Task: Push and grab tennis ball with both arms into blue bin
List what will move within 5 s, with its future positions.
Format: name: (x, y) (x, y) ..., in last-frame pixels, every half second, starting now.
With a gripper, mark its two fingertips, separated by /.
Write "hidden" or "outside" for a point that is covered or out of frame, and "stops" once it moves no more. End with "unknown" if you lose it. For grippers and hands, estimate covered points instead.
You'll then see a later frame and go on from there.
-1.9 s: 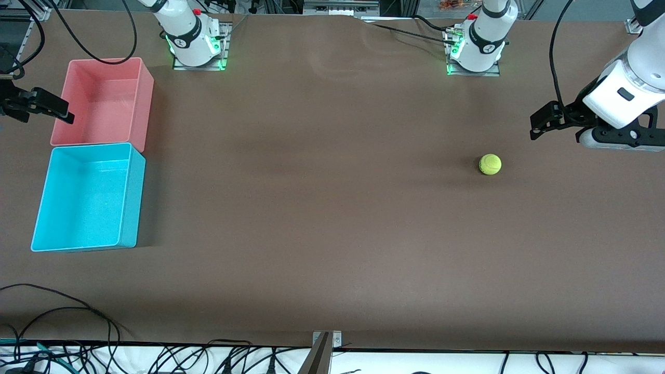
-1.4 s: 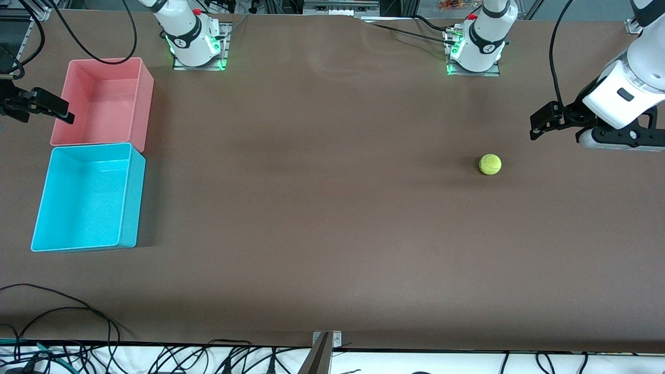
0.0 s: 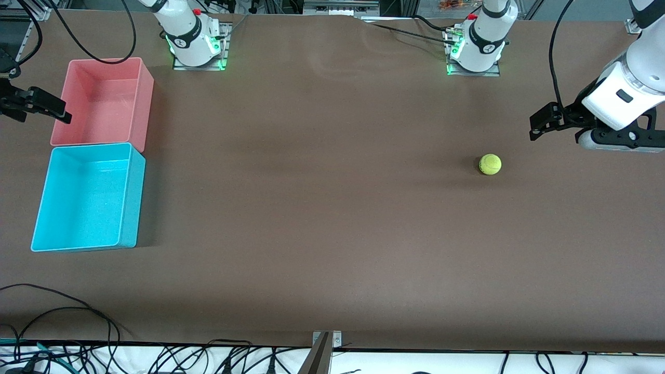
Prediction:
robot's left gripper: (533, 136)/(574, 138) (533, 136)/(575, 138) (533, 136)/(574, 139) (532, 137)/(574, 139) (533, 137)/(574, 139) (533, 137)/(575, 139) (534, 138)/(575, 140) (542, 136)/(565, 136) (549, 139)/(549, 139) (560, 145)/(560, 145) (539, 161)/(539, 162)
robot's right gripper: (27, 118)/(68, 120) (26, 118)/(68, 119) (31, 119)/(73, 120) (30, 121)/(72, 121) (32, 123)/(74, 124) (32, 125)/(74, 125) (32, 125)/(74, 126) (32, 125)/(74, 126) (33, 125)/(74, 126) stops

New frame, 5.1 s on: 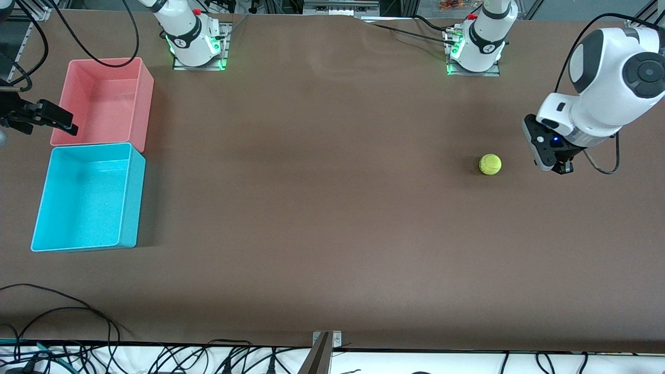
yellow tennis ball: (490, 164) (490, 164) (490, 164) (490, 164) (490, 164) (490, 164) (462, 165) (397, 164) (310, 160) (240, 151) (170, 143)
robot's left gripper: (540, 162)/(540, 162) (545, 163)/(545, 164) (533, 161)/(533, 161) (532, 164)/(532, 165) (525, 170)/(525, 171) (523, 169)/(523, 170) (506, 166)/(506, 166) (430, 156)/(430, 156) (458, 166)/(459, 166) (495, 168)/(495, 168) (506, 179)/(508, 180)
robot's right gripper: (33, 131)/(74, 131) (33, 131)/(74, 132) (33, 131)/(74, 132) (33, 131)/(74, 132) (25, 129)/(66, 131) (18, 126)/(59, 130) (13, 125)/(54, 129) (15, 127)/(55, 131) (24, 132)/(64, 134) (49, 138)/(89, 138) (75, 145)/(115, 143)

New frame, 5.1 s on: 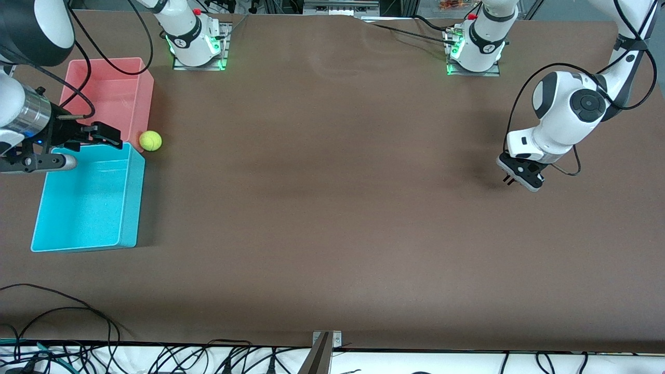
yellow tennis ball: (151, 140) (158, 117) (171, 104) (180, 98) (181, 96) (181, 96) (181, 96) (181, 96) (181, 96) (178, 104) (170, 122)
robot's left gripper: (507, 180)/(510, 182) (517, 187)/(539, 199) (533, 178)/(567, 191) (523, 166)/(561, 170) (533, 165)/(571, 166) (532, 159)/(571, 161) (532, 155)/(571, 156) (523, 138)/(566, 143) (527, 136)/(570, 143) (529, 131)/(572, 138) (530, 129)/(573, 135)
robot's right gripper: (80, 148)/(119, 145) (96, 145)/(132, 144) (114, 121)/(146, 121) (133, 108)/(162, 108) (150, 102)/(177, 102) (166, 99)/(191, 98) (164, 97)/(189, 95) (167, 98)/(192, 95) (171, 99)/(192, 96) (171, 105)/(188, 102) (160, 125)/(178, 122)

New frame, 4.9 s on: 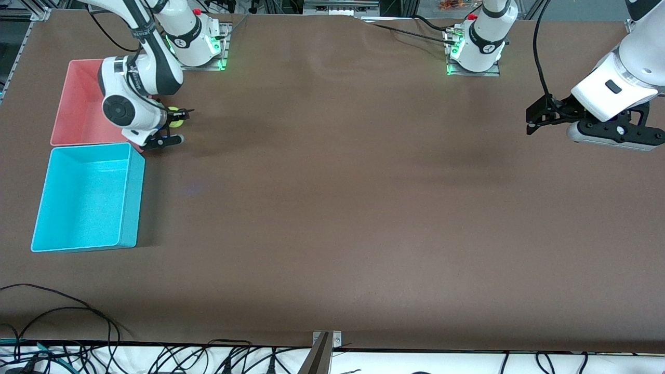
yellow tennis ball: (173, 116) (160, 138) (141, 153) (111, 157) (110, 159) (118, 162) (124, 163) stops
robot's right gripper: (164, 121)/(182, 118) (152, 139)/(172, 135) (123, 158)/(144, 155) (96, 161)/(116, 155) (106, 168)/(123, 160) (117, 168)/(131, 159) (108, 173)/(129, 159) (91, 174)/(113, 159) (82, 170)/(108, 159) (66, 160)/(100, 154) (59, 144)/(99, 143)

